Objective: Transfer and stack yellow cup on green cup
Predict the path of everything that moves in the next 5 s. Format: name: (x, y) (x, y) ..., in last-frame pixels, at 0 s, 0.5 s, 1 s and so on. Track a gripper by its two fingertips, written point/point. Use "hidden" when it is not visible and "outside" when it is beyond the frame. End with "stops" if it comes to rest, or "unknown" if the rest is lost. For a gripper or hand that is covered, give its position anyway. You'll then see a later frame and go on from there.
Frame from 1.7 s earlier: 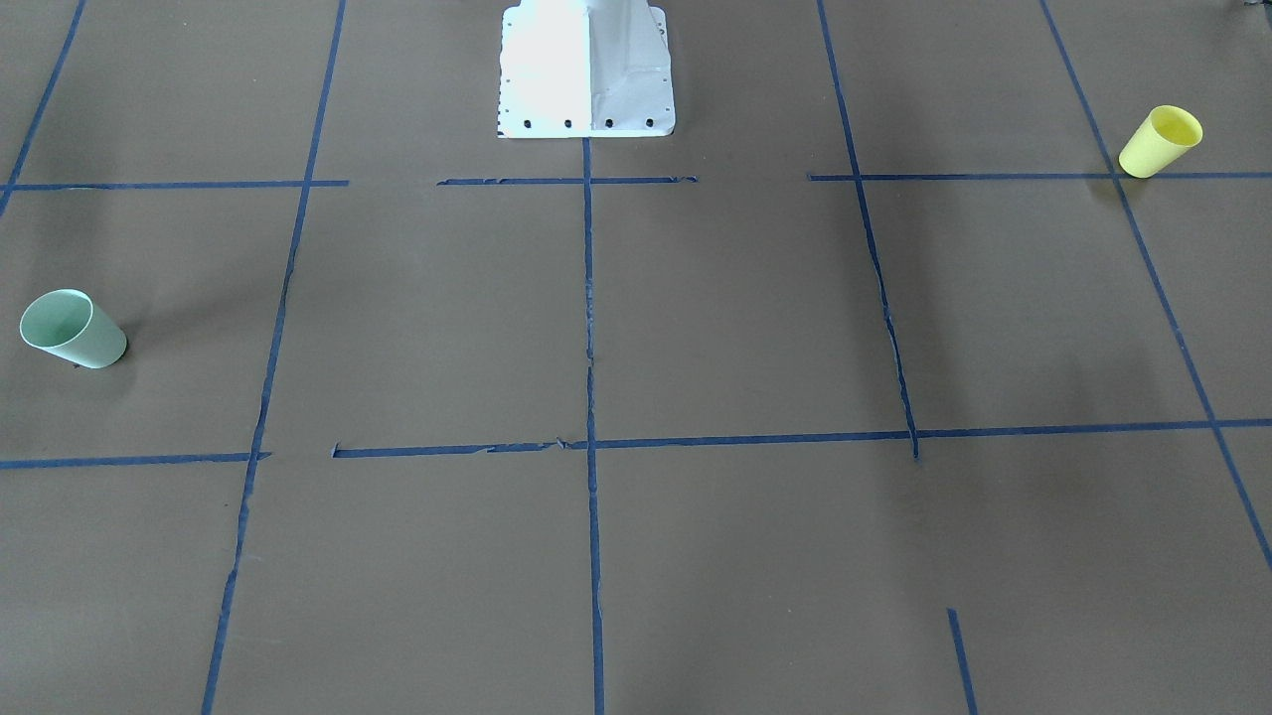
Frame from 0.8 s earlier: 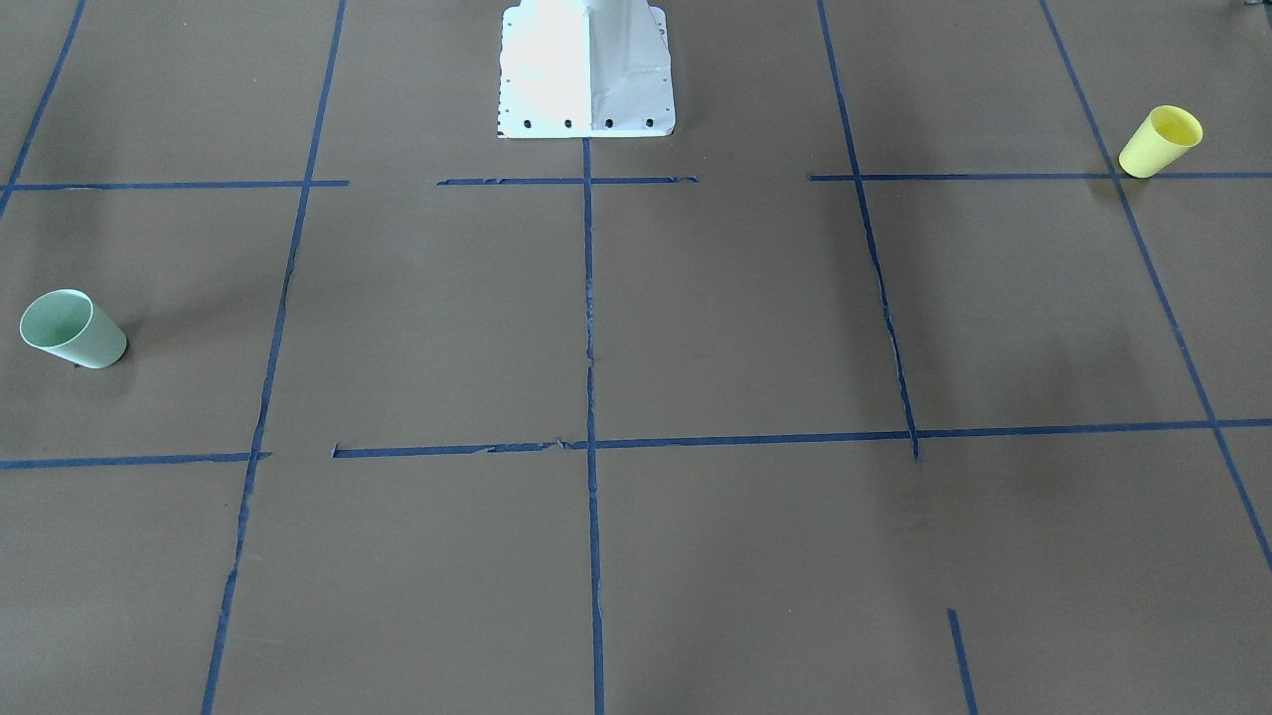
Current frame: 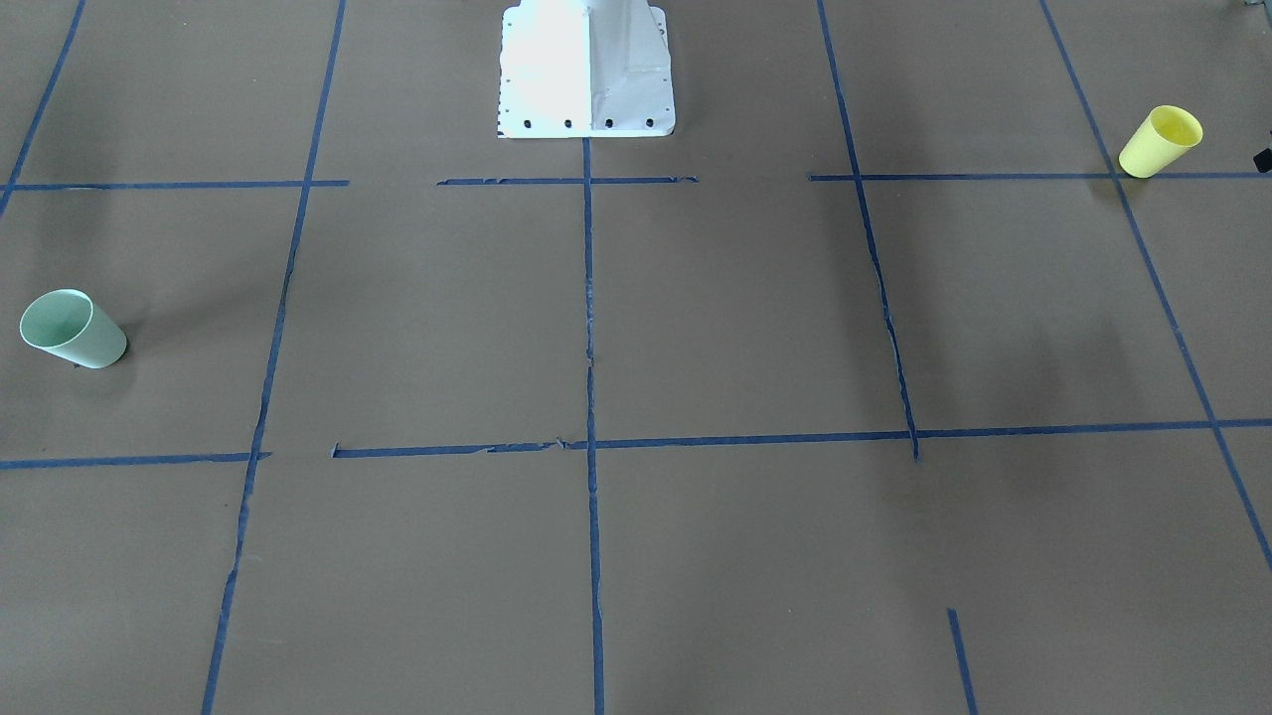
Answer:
robot's left gripper: outside/(1264, 165) outside/(1233, 168) outside/(1224, 144) (1261, 144)/(1197, 137) (1223, 167)/(1158, 172) (1186, 182)/(1129, 211) (1172, 188)/(1132, 235) (1161, 154)/(1148, 215) (1143, 136)/(1155, 196) (1141, 135)/(1171, 186) (1137, 121)/(1171, 169)

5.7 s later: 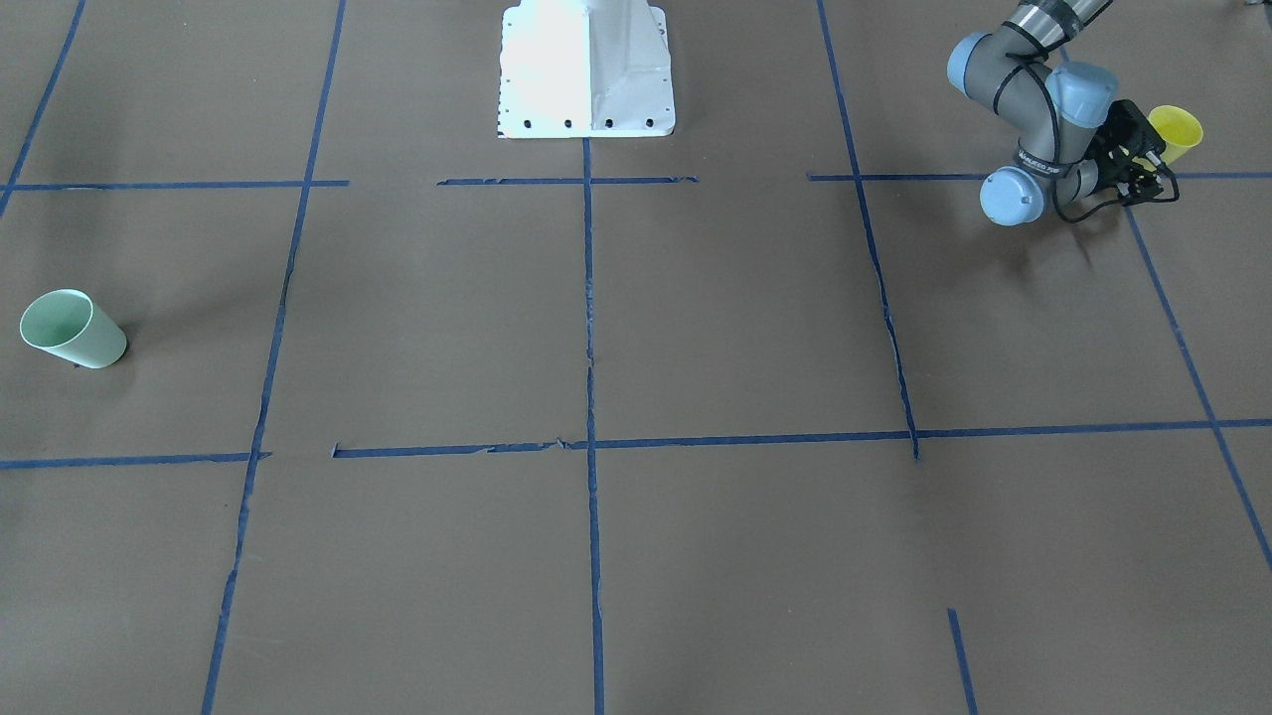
yellow cup: (1159, 141) (1163, 140) (1168, 139) (1179, 135) (1208, 141) (1212, 195) (1137, 272) (1063, 349) (960, 389) (798, 354) (686, 300)
robot's left gripper: (1134, 120)/(1169, 165) (1155, 113)/(1191, 157) (1162, 118)/(1197, 158) (1173, 115)/(1198, 148) (1219, 122)/(1237, 160) (1245, 191)/(1252, 232) (1221, 299)/(1206, 341) (1132, 375)/(1095, 405) (989, 427)/(932, 443) (812, 400)/(757, 389) (665, 329)/(623, 298)
robot's right gripper: outside outside outside outside outside outside (13, 231)/outside (67, 249)/outside (212, 270)/(134, 310) (367, 273)/(288, 307) (476, 259)/(399, 288)

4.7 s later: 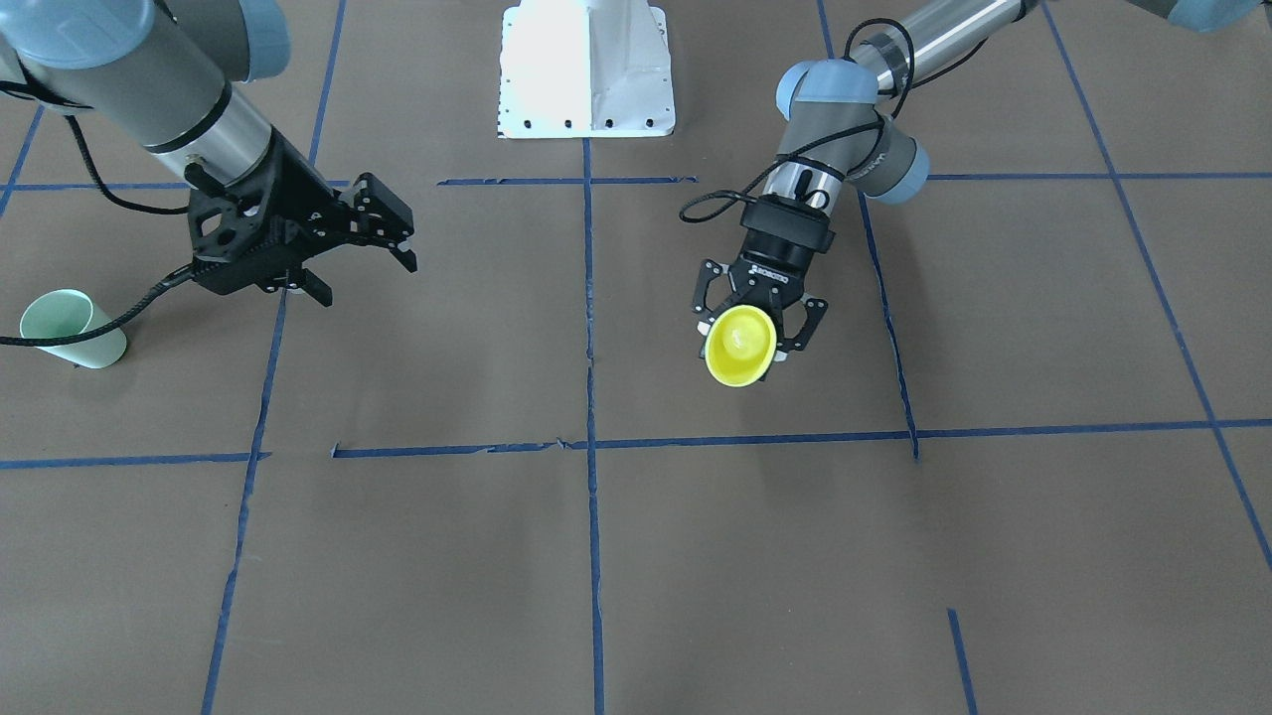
yellow cup: (743, 342) (657, 279) (617, 241) (600, 215) (584, 189) (576, 178) (572, 174) (568, 170) stops
robot's left gripper: (757, 378)/(705, 359) (639, 310)/(600, 277) (609, 276)/(574, 240) (592, 247)/(560, 212) (582, 232)/(551, 198) (580, 229)/(548, 195) (577, 225)/(544, 191) (566, 218)/(534, 183) stops
robot's right gripper: (411, 270)/(333, 301) (500, 253)/(423, 280) (538, 245)/(463, 270) (553, 219)/(482, 244) (565, 202)/(496, 228) (570, 188)/(504, 215) (570, 187)/(512, 211) (562, 192)/(531, 205) (550, 196)/(544, 199) (547, 196)/(542, 198) (539, 193)/(535, 194)

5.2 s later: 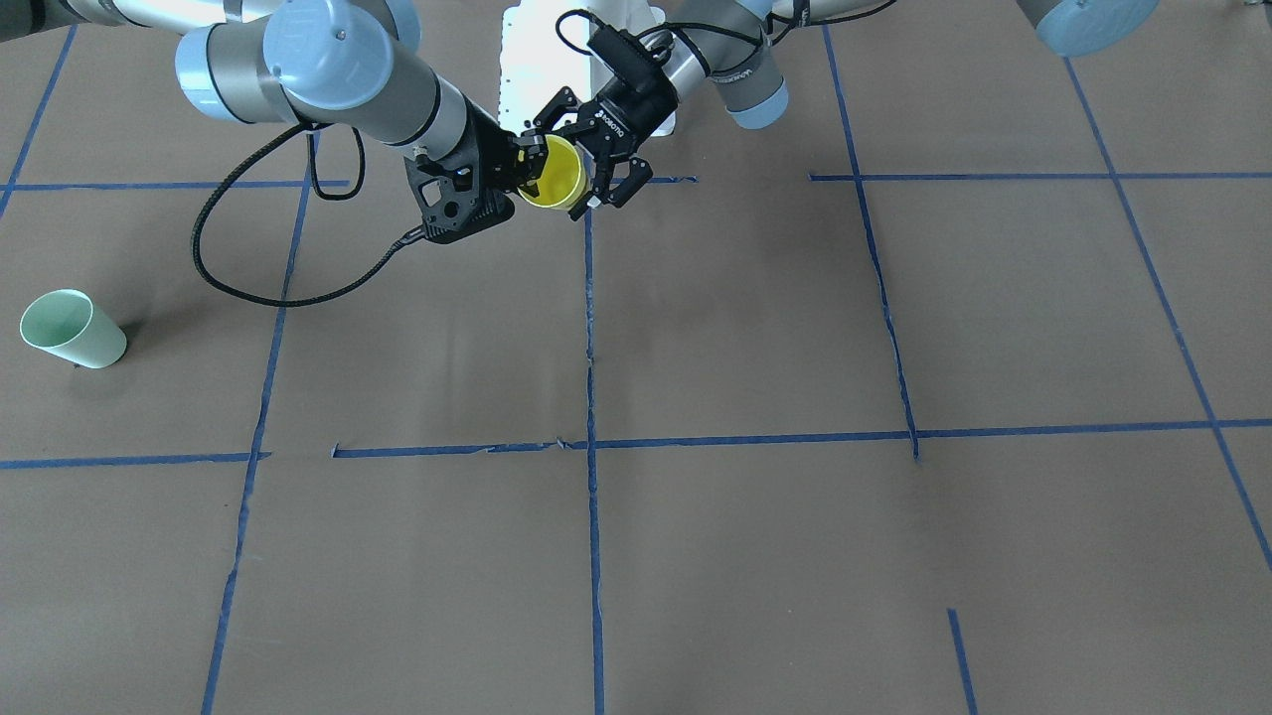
yellow cup: (559, 171) (464, 242) (345, 300) (177, 332) (110, 319) (42, 306) (24, 303) (30, 304) (36, 306) (55, 318) (62, 322)
robot's left gripper: (570, 216)/(529, 174) (570, 215)/(528, 172) (572, 216)/(523, 170) (594, 239)/(537, 193) (649, 300)/(585, 263) (727, 365)/(660, 341) (778, 383)/(709, 369) (780, 384)/(711, 370) (779, 384)/(711, 370) (802, 391)/(733, 378) (952, 418)/(881, 401)
robot's right gripper: (529, 191)/(527, 192) (476, 241)/(473, 242) (327, 317)/(324, 317) (159, 334)/(156, 333) outside outside outside outside (2, 300)/outside (25, 303)/outside (3, 302)/outside

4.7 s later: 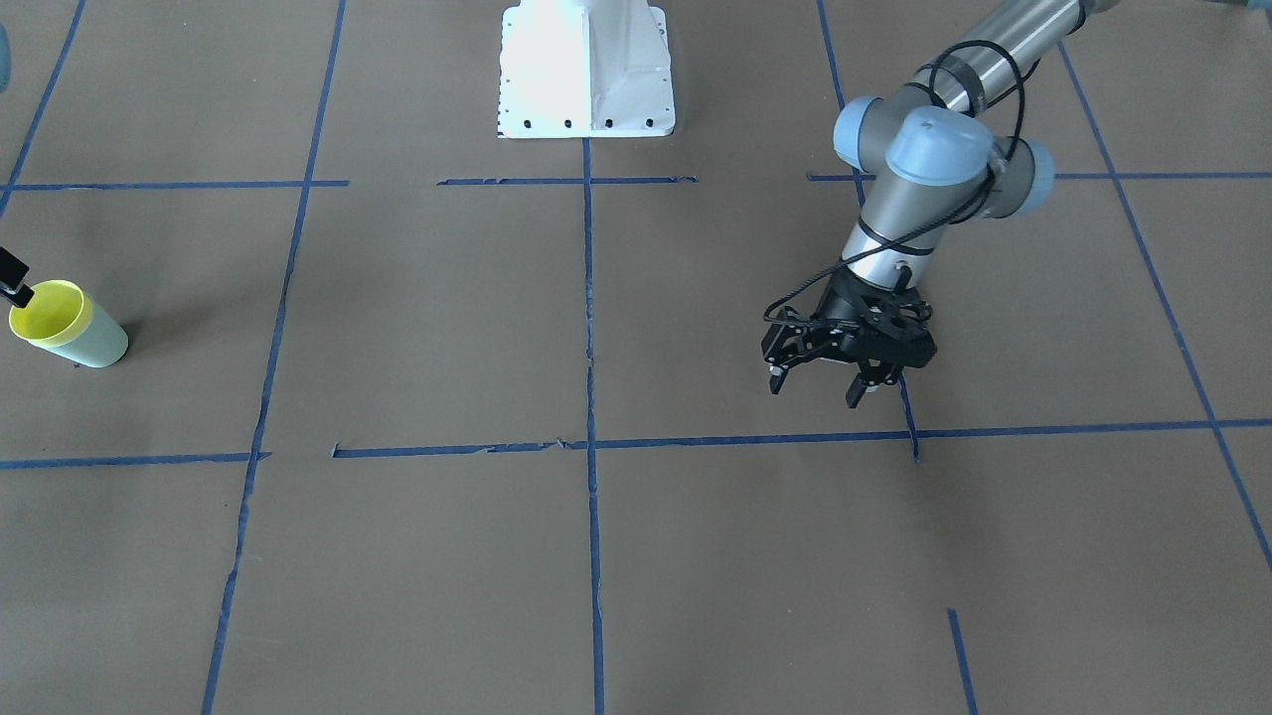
robot's left gripper: (840, 400)/(771, 387) (1021, 430)/(948, 411) outside/(1202, 420) outside outside outside outside outside outside outside/(1264, 201) outside/(1262, 198)
robot's right gripper: (29, 302)/outside outside outside outside outside outside outside outside stops

